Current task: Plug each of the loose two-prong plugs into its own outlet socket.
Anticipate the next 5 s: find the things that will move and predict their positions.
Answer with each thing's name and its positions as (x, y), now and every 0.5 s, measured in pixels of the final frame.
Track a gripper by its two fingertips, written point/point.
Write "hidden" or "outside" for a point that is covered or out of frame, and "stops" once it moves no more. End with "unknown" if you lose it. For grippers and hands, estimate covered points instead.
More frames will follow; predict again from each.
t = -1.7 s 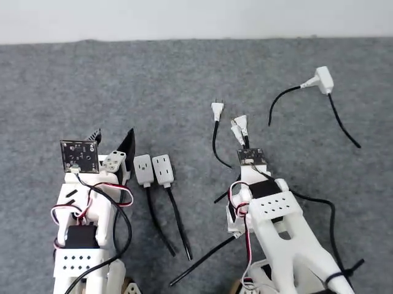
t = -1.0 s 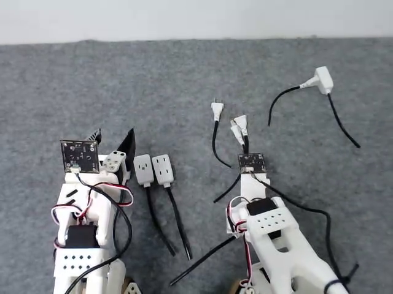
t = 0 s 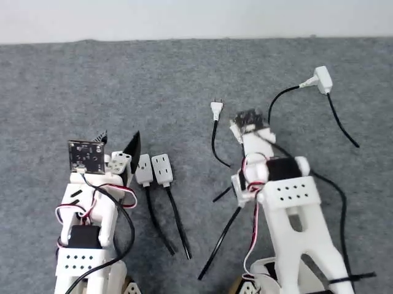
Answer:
white two-prong plug with black cord: (229, 224) (225, 189) (201, 173) (191, 179) (191, 194) (191, 195) (200, 202) (220, 230) (211, 218) (202, 211) (201, 211)
left gripper: (106, 130)/(138, 130) (110, 131)/(142, 133) (154, 145)/(187, 154) (163, 142)/(196, 159) (166, 149)/(193, 170) (167, 154)/(192, 175) (159, 155)/(194, 162) (135, 140)/(169, 146) (122, 134)/(155, 139) stops
right gripper: (242, 194)/(251, 198) (239, 159)/(248, 161) (208, 129)/(217, 127) (192, 136)/(201, 134) (179, 154)/(188, 150) (179, 155)/(188, 151) (192, 161)/(201, 157) (211, 192)/(224, 188) (195, 187)/(213, 181) (199, 184)/(216, 175) (190, 190)/(209, 181)

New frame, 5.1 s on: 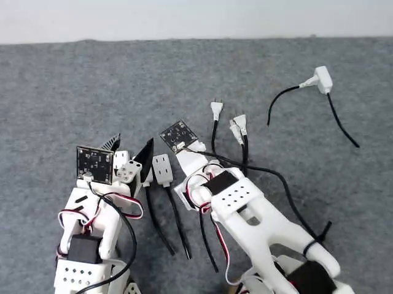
white two-prong plug with black cord: (201, 211) (199, 212) (203, 210) (202, 205) (194, 202) (192, 203) (193, 207) (200, 203) (200, 203) (204, 201) (206, 202)
left gripper: (120, 134)/(153, 138) (119, 133)/(152, 138) (119, 133)/(152, 138) (127, 138)/(160, 143) (133, 141)/(166, 150) (137, 140)/(168, 154) (141, 141)/(171, 157) (146, 140)/(176, 157) (147, 140)/(176, 157) (149, 143)/(178, 157) (152, 145)/(181, 159)
right gripper: (188, 192)/(207, 183) (190, 194)/(202, 189) (196, 190)/(205, 186) (188, 178)/(197, 174) (175, 176)/(184, 171) (171, 180)/(179, 174) (170, 183)/(178, 177) (182, 184)/(190, 177) (183, 183)/(190, 176) (186, 183)/(193, 176) (189, 183)/(196, 176)

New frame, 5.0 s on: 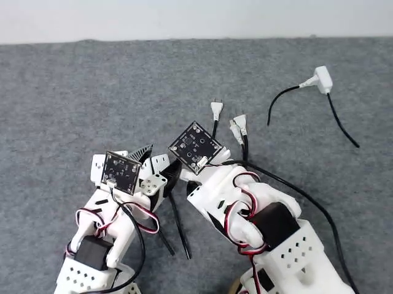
white two-prong plug with black cord: (206, 202) (208, 202) (209, 202) (199, 196) (171, 183) (142, 169) (128, 161) (135, 159) (137, 158) (133, 156) (129, 154)
left gripper: (152, 145)/(181, 159) (155, 146)/(183, 162) (158, 154)/(186, 167) (173, 158)/(192, 178) (157, 153)/(180, 167) (141, 149)/(169, 155) (128, 145)/(160, 147) (120, 142)/(152, 144) (107, 140)/(138, 142) (85, 141)/(117, 140) (63, 141)/(97, 137)
right gripper: (189, 183)/(196, 176) (190, 184)/(197, 177) (190, 181)/(198, 175) (187, 180)/(195, 171) (185, 174)/(198, 163) (184, 169)/(201, 155) (183, 168)/(202, 153) (174, 172)/(193, 158) (159, 174)/(176, 158) (146, 173)/(163, 158) (133, 173)/(149, 158)

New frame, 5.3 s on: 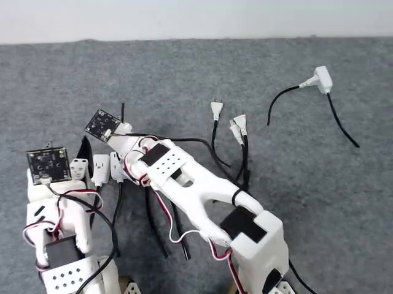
white two-prong plug with black cord: (127, 153) (118, 154) (113, 155) (112, 155) (111, 156) (120, 160) (131, 165) (142, 171) stops
left gripper: (50, 142)/(85, 135) (39, 148)/(73, 140) (33, 151)/(67, 143) (33, 151)/(67, 143) (33, 151)/(67, 143) (35, 153)/(69, 145) (38, 154)/(71, 148) stops
right gripper: (125, 173)/(141, 157) (121, 174)/(134, 160) (120, 175)/(132, 161) (120, 177)/(132, 163) (121, 179)/(133, 165) (130, 174)/(142, 160) (141, 169)/(154, 153) (152, 163)/(166, 146) (146, 188)/(160, 174) (145, 198)/(159, 183) (145, 197)/(157, 185)

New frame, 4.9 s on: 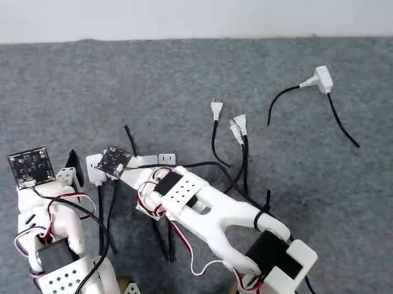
white two-prong plug with black cord: (142, 171) (139, 174) (139, 175) (139, 175) (131, 140) (123, 109) (110, 97) (97, 119) (101, 118) (105, 117) (107, 117)
left gripper: (40, 155)/(72, 149) (40, 155)/(73, 150) (41, 156)/(74, 151) (41, 156)/(74, 151) (52, 152)/(86, 149) (71, 148)/(105, 149) (109, 145)/(143, 158) (113, 147)/(146, 166) stops
right gripper: (145, 198)/(158, 185) (147, 194)/(155, 187) (148, 194)/(155, 187) (148, 194)/(155, 187) (144, 172)/(151, 166) (138, 150)/(146, 143) (125, 132)/(133, 126) (115, 152)/(123, 145) (118, 149)/(126, 142) (120, 147)/(129, 139) (122, 146)/(130, 138)

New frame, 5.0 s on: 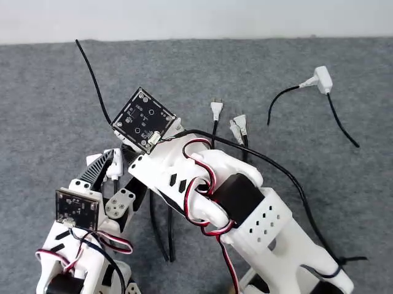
white two-prong plug with black cord: (107, 117) (108, 117) (109, 118) (107, 121) (107, 123) (113, 122) (114, 123) (115, 132) (117, 138) (120, 143) (124, 149)
left gripper: (114, 149)/(147, 168) (114, 151)/(149, 170) (115, 152)/(150, 171) (116, 151)/(150, 171) (116, 152)/(150, 172) (115, 153)/(150, 173) (115, 153)/(150, 173) (117, 154)/(152, 176) (123, 154)/(155, 178) (111, 147)/(145, 161) (91, 138)/(129, 139)
right gripper: (122, 146)/(130, 138) (122, 145)/(131, 138) (124, 146)/(132, 139) (123, 150)/(132, 142) (124, 152)/(132, 144) (128, 149)/(137, 142) (128, 150)/(137, 143) (126, 153)/(135, 145) (126, 155)/(135, 147) (130, 161)/(138, 153) (134, 168)/(142, 161)

